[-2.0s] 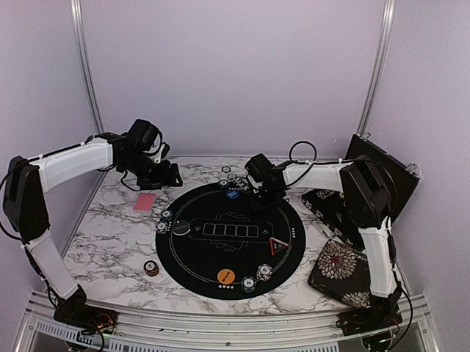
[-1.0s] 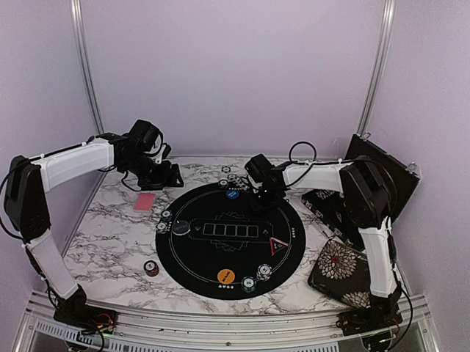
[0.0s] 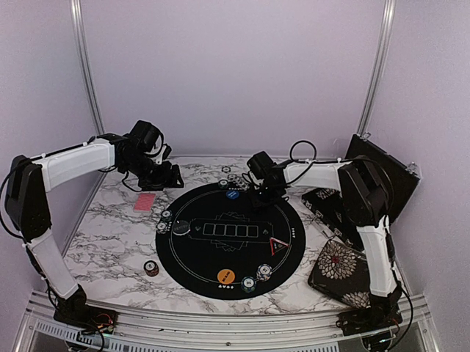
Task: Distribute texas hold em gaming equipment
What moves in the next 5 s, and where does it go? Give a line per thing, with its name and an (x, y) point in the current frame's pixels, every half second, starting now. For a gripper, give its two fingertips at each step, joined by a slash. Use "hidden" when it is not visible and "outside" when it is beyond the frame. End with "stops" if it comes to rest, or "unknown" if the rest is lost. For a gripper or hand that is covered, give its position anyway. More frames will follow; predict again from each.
right gripper: (254, 208)/(251, 198) (253, 202)/(249, 193) (252, 197)/(248, 187) (253, 197)/(249, 187) (254, 198)/(251, 187) (255, 201)/(251, 190) (256, 204)/(252, 193) (255, 205)/(250, 195) (258, 209)/(254, 199) stops

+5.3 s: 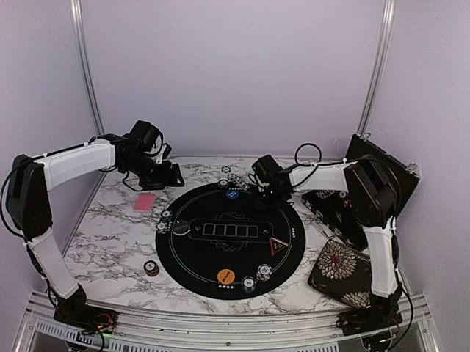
left gripper: (184, 186)/(178, 175) (184, 186)/(178, 175) (182, 186)/(177, 176) (181, 188)/(176, 177) (174, 196)/(170, 185) (160, 224)/(158, 212) (153, 251)/(155, 237) (151, 263)/(157, 251) (148, 270)/(158, 262) stops
right gripper: (257, 209)/(256, 201) (256, 204)/(255, 197) (253, 197)/(252, 189) (256, 196)/(254, 187) (261, 198)/(259, 188) (263, 195)/(261, 185) (261, 191)/(258, 182) stops

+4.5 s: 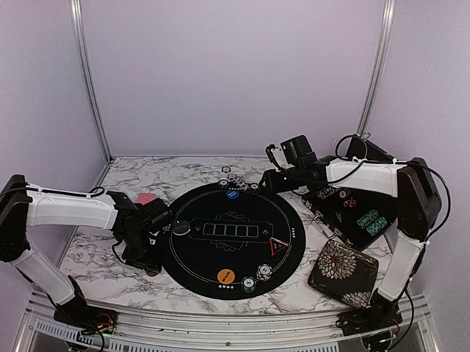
left gripper: (148, 271)/(159, 263) (148, 271)/(158, 265) (147, 270)/(157, 267) (146, 270)/(157, 268) (147, 265)/(159, 264) (161, 263)/(173, 261) (186, 266)/(197, 264) (201, 277)/(213, 274) (209, 285)/(221, 282) (216, 291)/(228, 289) (215, 292)/(229, 291)
right gripper: (263, 191)/(260, 183) (263, 191)/(260, 183) (263, 191)/(260, 183) (263, 191)/(260, 183) (263, 191)/(260, 183) (267, 193)/(263, 185) (274, 197)/(269, 189) (276, 200)/(271, 191) stops

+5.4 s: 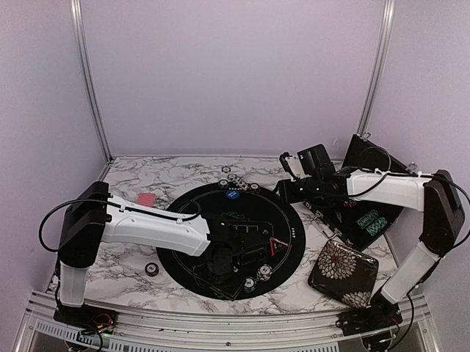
small red and black poker chip stack: (152, 270) (152, 270) (152, 270) (152, 270) (152, 270) (152, 270) (152, 270) (152, 270) (153, 269) (155, 264) (161, 255)
left gripper: (213, 292)/(234, 293) (194, 282)/(214, 281) (173, 273)/(191, 270) (144, 269)/(164, 269) (143, 269)/(161, 270) (144, 271)/(159, 271) (145, 272)/(158, 272) (145, 272)/(158, 272) (146, 271)/(159, 271) (149, 266)/(162, 265) (155, 256)/(167, 256)

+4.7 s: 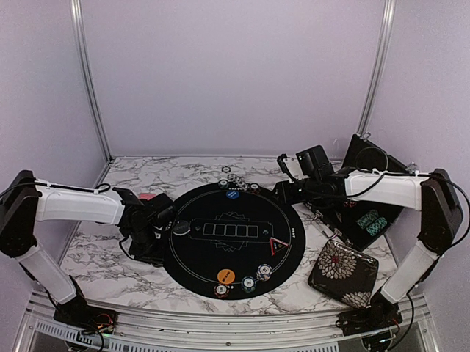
small red and black poker chip stack: (156, 261) (163, 251) (162, 248) (162, 244) stops
left gripper: (151, 263)/(163, 263) (157, 252)/(169, 252) (156, 249)/(169, 249) (156, 246)/(168, 246) (156, 244)/(169, 244) (156, 243)/(169, 243) (154, 243)/(171, 243) (150, 242)/(172, 242) (147, 236)/(173, 234) (142, 219)/(168, 218) (136, 201)/(163, 200)

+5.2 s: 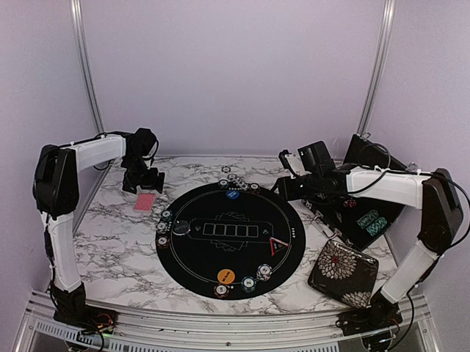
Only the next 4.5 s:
red-backed deck of cards: (145, 202) (145, 202) (144, 202) (143, 202) (142, 202) (140, 204) (137, 207) (136, 210) (146, 217) (158, 224)
left gripper: (134, 193)/(161, 192) (131, 198)/(157, 199) (131, 202)/(154, 205) (133, 202)/(153, 205) (134, 202)/(153, 205) (131, 204)/(151, 207) (128, 206)/(148, 209) (128, 208)/(147, 211) (137, 212)/(157, 217) (150, 218)/(170, 225)
right gripper: (278, 200)/(270, 191) (278, 200)/(270, 191) (278, 200)/(270, 191) (278, 200)/(270, 191) (278, 200)/(270, 191) (277, 200)/(269, 191) (274, 201)/(265, 192) (267, 201)/(259, 192) (262, 203)/(254, 193) (258, 205)/(249, 195)

